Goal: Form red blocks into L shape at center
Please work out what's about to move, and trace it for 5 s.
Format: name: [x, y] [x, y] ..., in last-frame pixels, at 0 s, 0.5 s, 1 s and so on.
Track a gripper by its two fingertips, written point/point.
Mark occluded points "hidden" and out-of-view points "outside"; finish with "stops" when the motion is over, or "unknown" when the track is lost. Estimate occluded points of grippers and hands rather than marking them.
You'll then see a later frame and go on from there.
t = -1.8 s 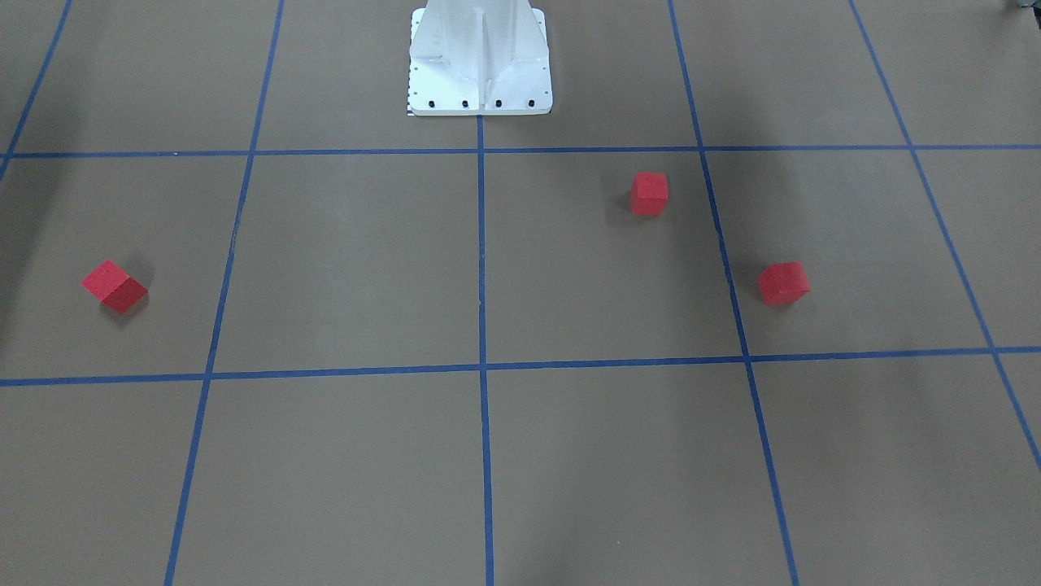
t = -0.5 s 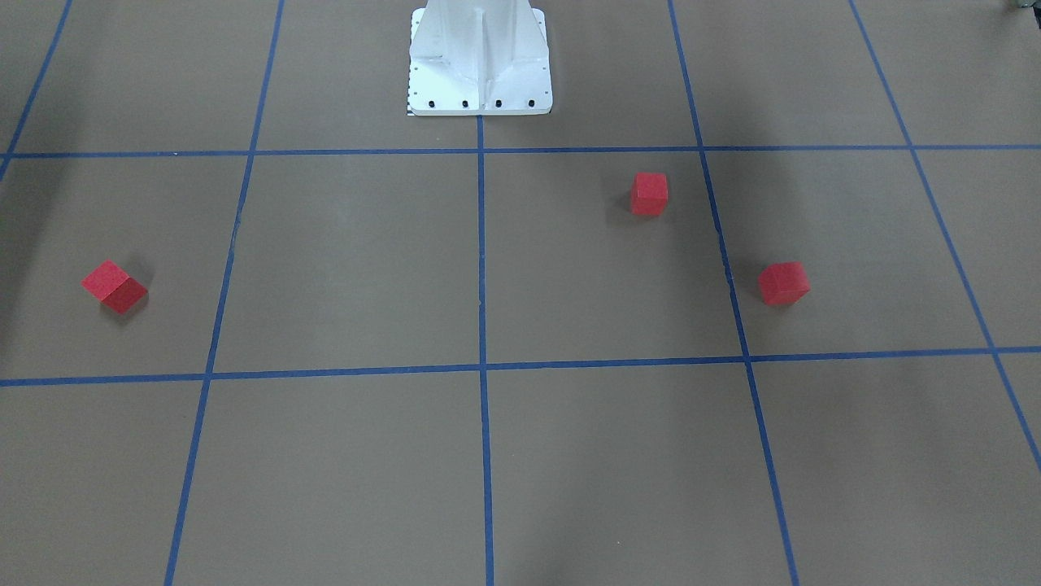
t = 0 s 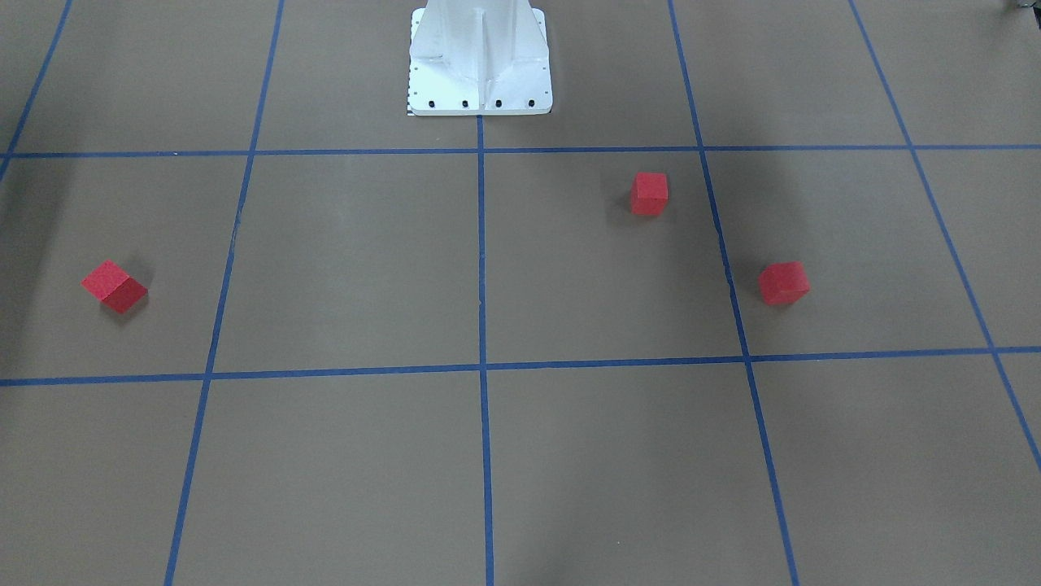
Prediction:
red block: [114, 286] [114, 286] [114, 286] [114, 286] [114, 286] [117, 286] [138, 291] [203, 305] [301, 302] [401, 298] [479, 294]
robot's right gripper: outside outside [29, 279]/outside [93, 268]/[37, 307] [123, 263]/[70, 300] [133, 261]/[85, 294] [136, 268]/[105, 288] [226, 287]/[192, 303] [377, 282]/[341, 288] [475, 288]/[440, 288] [502, 281]/[468, 279]

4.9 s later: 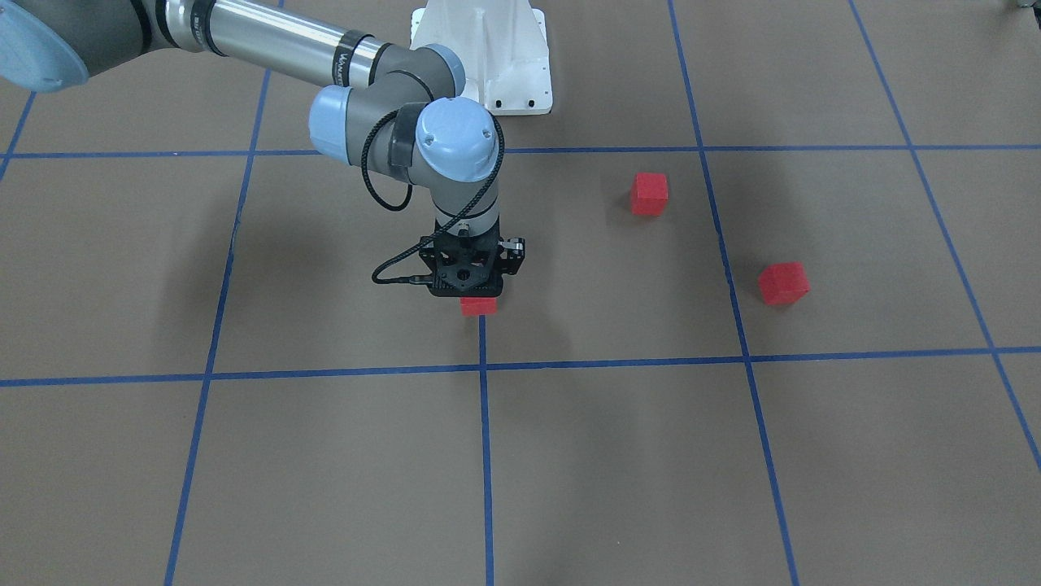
robot's left gripper: outside outside outside outside outside outside outside [1033, 282]/[961, 257] [917, 286]/[857, 276] [846, 288]/[789, 284] [826, 288]/[770, 284]
robot's right gripper: [501, 281]/[467, 280] [501, 281]/[467, 279] [499, 283]/[465, 281] [499, 282]/[466, 280] [500, 281]/[466, 279] [513, 277]/[456, 275] [488, 304]/[425, 302] [301, 344]/[229, 350] [100, 360]/[18, 374] [37, 346]/outside [33, 344]/outside

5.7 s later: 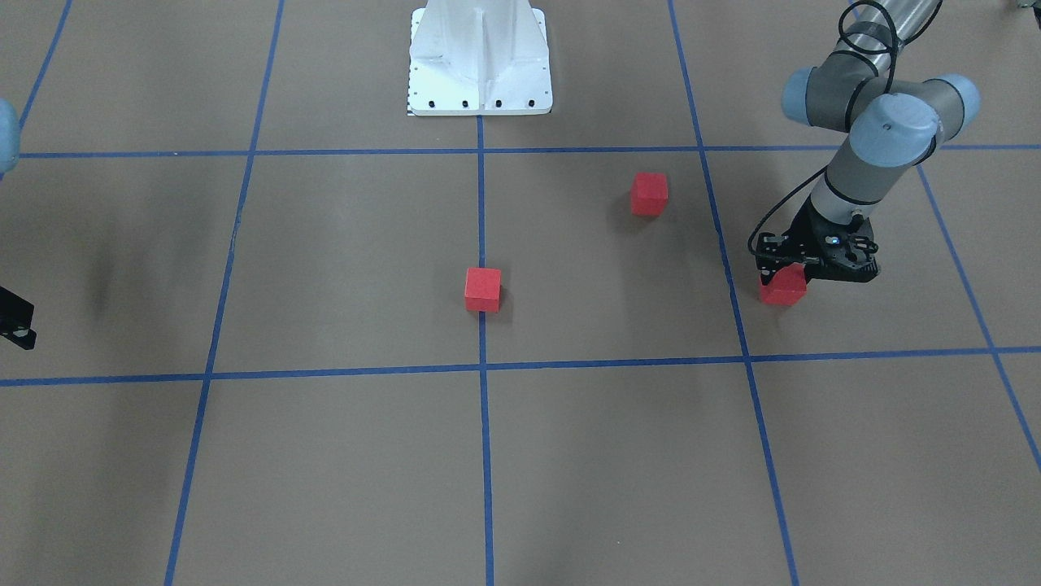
red block: [782, 283] [761, 291] [707, 320] [658, 298] [611, 281] [576, 287] [547, 288] [531, 277] [525, 279] [520, 281] [515, 284]
robot's left gripper: [802, 287]/[766, 283] [774, 298]/[741, 288] [729, 333]/[696, 312] [686, 322]/[657, 300] [625, 296]/[611, 268] [579, 313]/[581, 283] [551, 310]/[556, 280] [530, 294]/[534, 265] [522, 293]/[526, 264] [518, 300]/[521, 271] [517, 301]/[520, 272]
robot's right gripper: [32, 344]/outside [32, 344]/outside [31, 343]/outside [26, 339]/outside [18, 335]/outside [15, 330]/outside stops

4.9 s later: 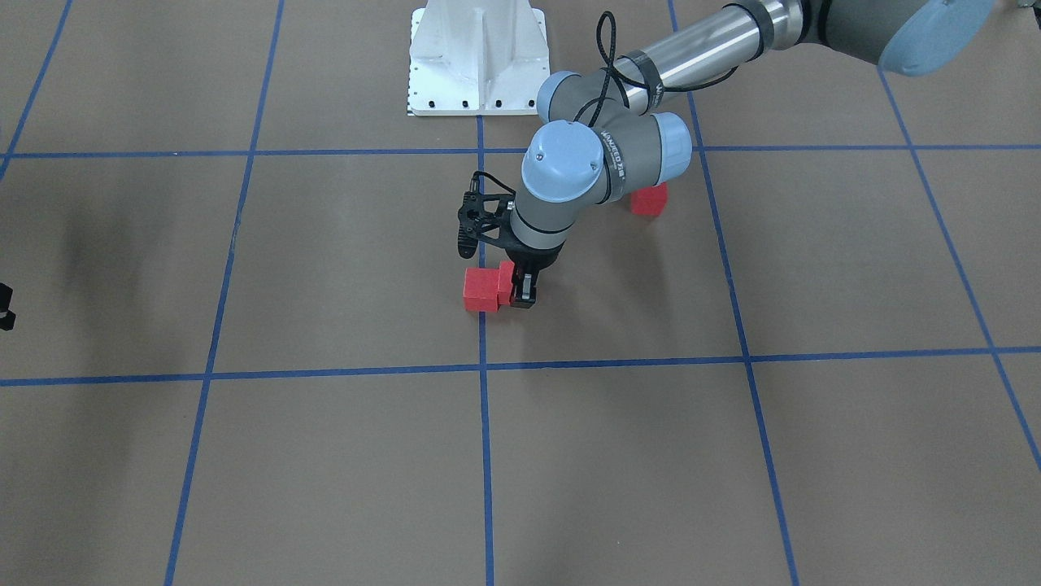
robot's left gripper: [517, 301]/[520, 272] [516, 302]/[518, 272] [516, 303]/[518, 273] [515, 307]/[516, 277] [514, 308]/[515, 278] [512, 308]/[513, 273] [509, 310]/[508, 260] [503, 304]/[500, 253] [558, 320]/[546, 268] [643, 304]/[608, 258] [702, 259]/[648, 237]

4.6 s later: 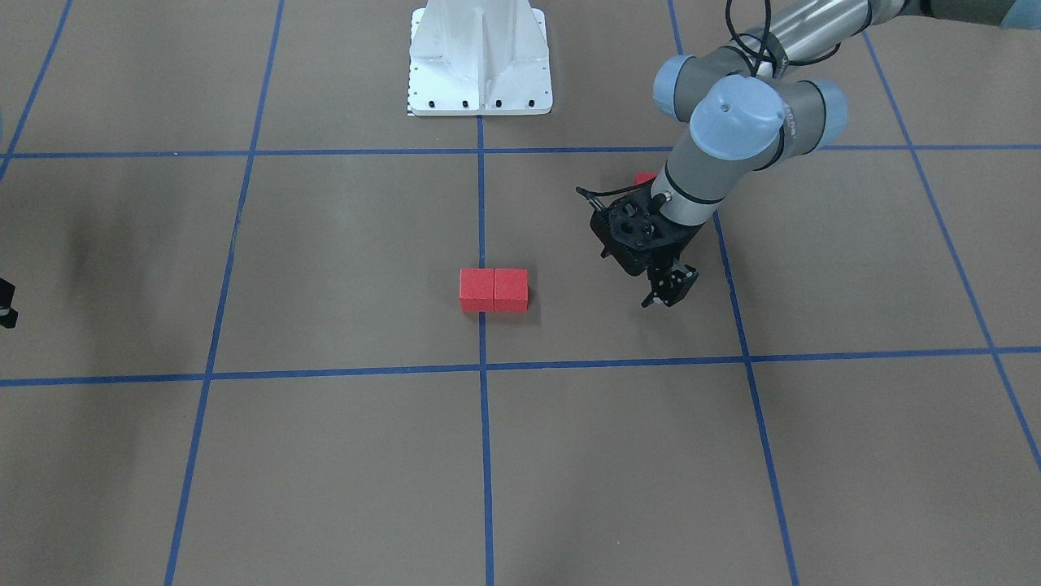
red block: [649, 194] [649, 194] [649, 194] [649, 194] [649, 194] [649, 194] [649, 194] [649, 194] [648, 196] [646, 198] [616, 199]
robot's left gripper: [652, 296]/[610, 255] [716, 249]/[661, 232] [699, 216]/[646, 209] [676, 182]/[624, 175] [673, 182]/[622, 175] [674, 184]/[623, 177] [675, 186]/[625, 180] [674, 189]/[628, 185] [671, 190]/[631, 186] [667, 192]/[637, 189] [643, 197]/[612, 193]

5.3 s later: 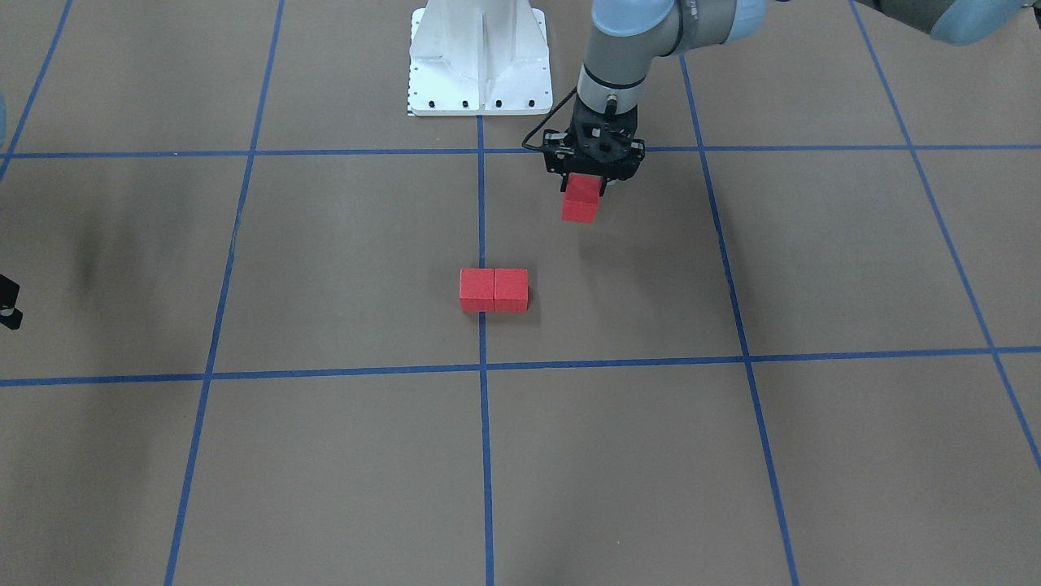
red block: [581, 199] [547, 209] [514, 220] [489, 230] [487, 238] [487, 242] [487, 245] [485, 249] [483, 253] [480, 257] [477, 260]
robot's left gripper: [600, 195]/[568, 191] [536, 206]/[503, 202] [513, 218]/[480, 215] [508, 224]/[475, 221] [504, 234]/[472, 231] [505, 237]/[474, 235] [504, 240]/[472, 238] [502, 242]/[470, 240] [501, 245]/[470, 243] [498, 248]/[466, 246] [495, 254]/[464, 252]

